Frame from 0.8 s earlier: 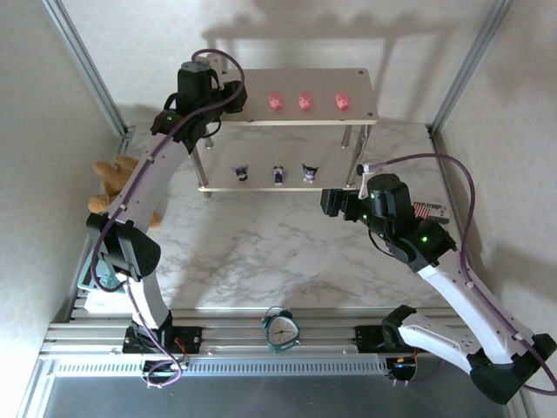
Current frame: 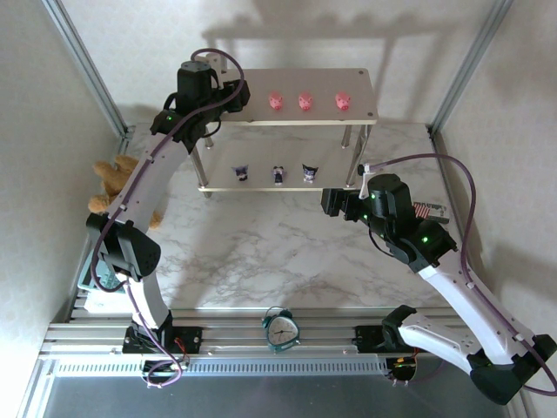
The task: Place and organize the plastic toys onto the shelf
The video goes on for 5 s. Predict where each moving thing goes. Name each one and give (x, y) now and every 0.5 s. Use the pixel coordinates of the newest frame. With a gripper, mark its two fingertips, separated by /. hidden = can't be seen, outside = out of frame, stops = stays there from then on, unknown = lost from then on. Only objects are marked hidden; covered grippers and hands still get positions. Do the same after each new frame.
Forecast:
robot's left gripper: (233, 89)/(245, 87) (231, 88)/(245, 86) (233, 90)/(246, 88) (230, 91)/(245, 89) (230, 88)/(245, 85) (211, 86)/(225, 85) (164, 172)/(185, 168) (155, 208)/(188, 200) (142, 206)/(174, 194) (139, 206)/(170, 195) (147, 205)/(178, 197)
robot's right gripper: (328, 191)/(361, 190) (329, 191)/(361, 190) (330, 190)/(363, 190) (331, 190)/(364, 190) (333, 191)/(366, 190) (336, 194)/(369, 193) (373, 209)/(411, 212) (382, 227)/(419, 235) (381, 223)/(412, 236) (379, 218)/(409, 231) (379, 217)/(410, 229)

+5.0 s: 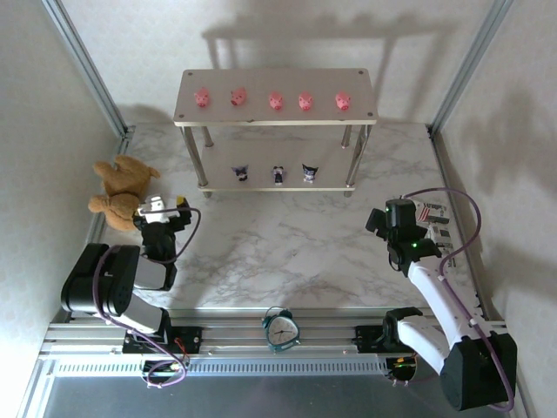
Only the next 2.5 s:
robot's right gripper: (379, 217)/(410, 229) (383, 213)/(413, 224) (371, 202)/(401, 207) stops

